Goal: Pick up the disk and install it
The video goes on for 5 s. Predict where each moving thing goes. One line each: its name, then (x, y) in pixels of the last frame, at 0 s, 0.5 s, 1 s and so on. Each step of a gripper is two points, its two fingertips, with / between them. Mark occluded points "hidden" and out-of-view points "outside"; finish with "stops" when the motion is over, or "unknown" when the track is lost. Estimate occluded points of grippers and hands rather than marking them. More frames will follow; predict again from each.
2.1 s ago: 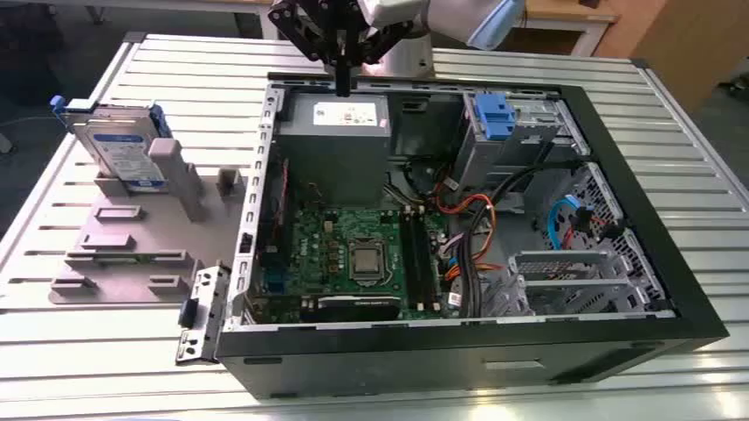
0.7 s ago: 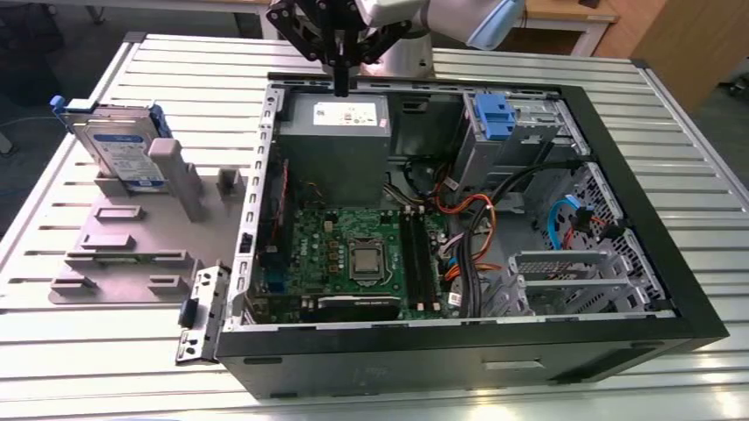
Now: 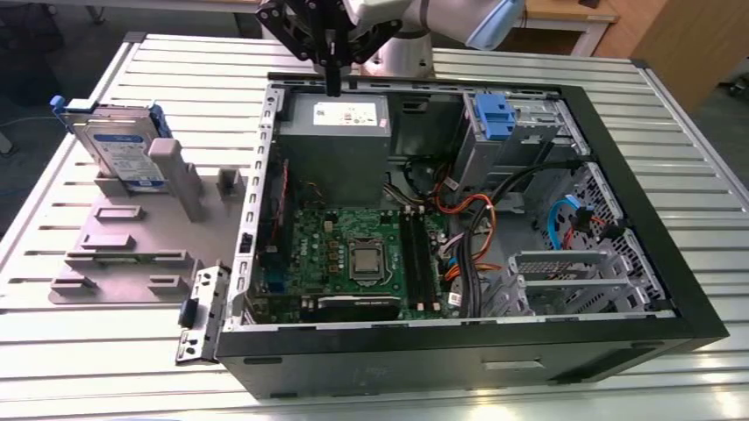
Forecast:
robot gripper: (330, 96)/(337, 96) (329, 96)/(336, 96) (327, 96)/(334, 96) (321, 96)/(328, 96) (316, 96)/(323, 96) (310, 96)/(317, 96) (303, 96)/(310, 96) (295, 97)/(302, 97) (286, 97)/(293, 97) (276, 97)/(284, 97) (266, 97)/(273, 97)

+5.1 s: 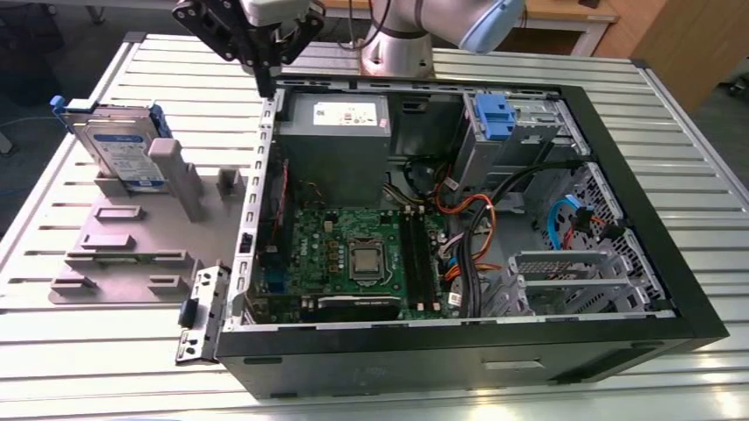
robot gripper: (263, 97)/(270, 97) (249, 97)/(256, 97) (235, 97)/(242, 97) (224, 97)/(231, 97) (212, 97)/(219, 97) (200, 97)/(207, 97) (188, 97)/(195, 97) (179, 97)/(186, 97) (173, 97)/(180, 97) (168, 97)/(175, 97) (163, 97)/(170, 97)

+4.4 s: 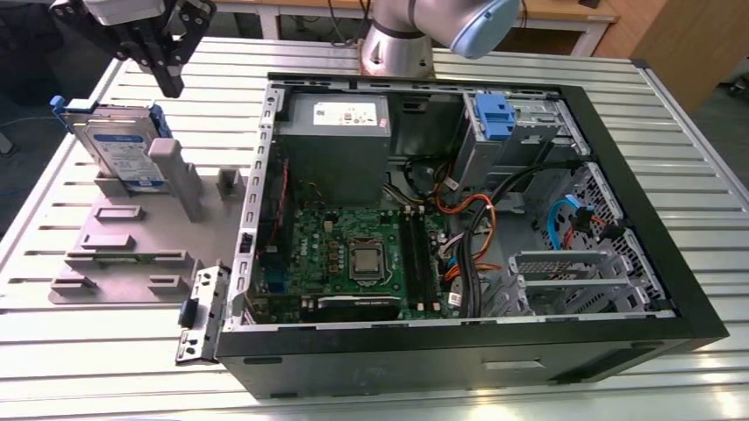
robot gripper: (169, 97)/(176, 97) (164, 97)/(171, 97) (159, 97)/(166, 97) (154, 97)/(161, 97) (148, 97)/(155, 97) (144, 97)/(151, 97) (142, 97)/(149, 97) (139, 97)/(146, 97) (136, 97)/(143, 97) stops

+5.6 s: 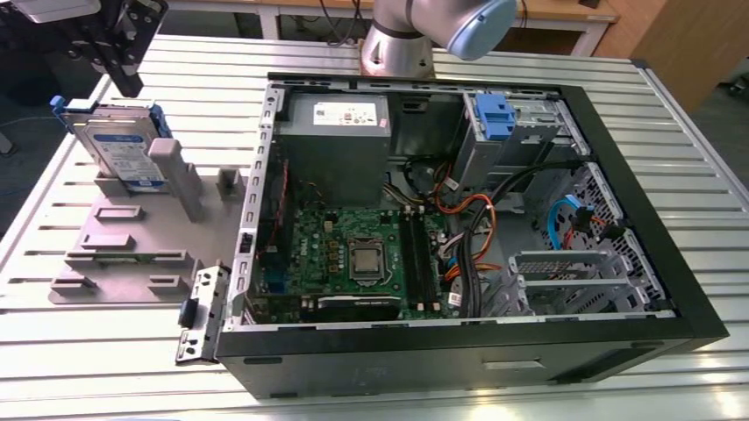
robot gripper: (126, 97)/(133, 97) (124, 97)/(131, 97) (122, 97)/(129, 97) (120, 97)/(127, 97) (118, 97)/(125, 97) (113, 98)/(120, 98) (107, 99)/(114, 99) stops

